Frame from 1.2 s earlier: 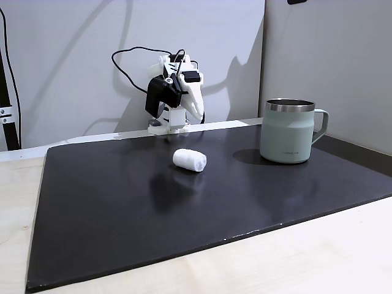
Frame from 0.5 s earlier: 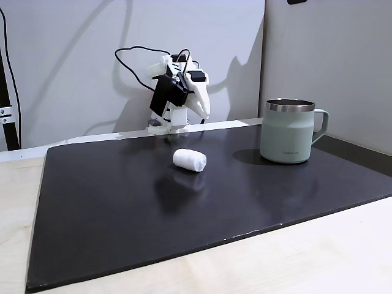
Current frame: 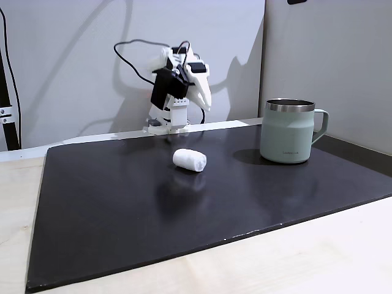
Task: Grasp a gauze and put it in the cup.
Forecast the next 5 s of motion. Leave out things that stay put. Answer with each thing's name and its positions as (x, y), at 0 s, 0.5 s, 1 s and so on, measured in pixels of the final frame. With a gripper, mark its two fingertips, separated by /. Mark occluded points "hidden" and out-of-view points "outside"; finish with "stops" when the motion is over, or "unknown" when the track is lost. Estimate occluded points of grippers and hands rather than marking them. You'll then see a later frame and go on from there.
white gauze roll: (189, 160) (189, 160) (189, 160) (189, 160) (189, 160) (193, 159) (199, 149) (210, 113) (242, 72) (273, 70) (289, 85)
white robot gripper: (208, 111)/(210, 108) (198, 91)/(208, 96) (189, 100)/(210, 110) (186, 130)/(209, 135) (174, 156)/(200, 154) (180, 164)/(199, 160) (190, 156)/(199, 151) (203, 121)/(210, 117) (237, 79)/(240, 76) (272, 77)/(270, 74) (289, 92)/(285, 88)

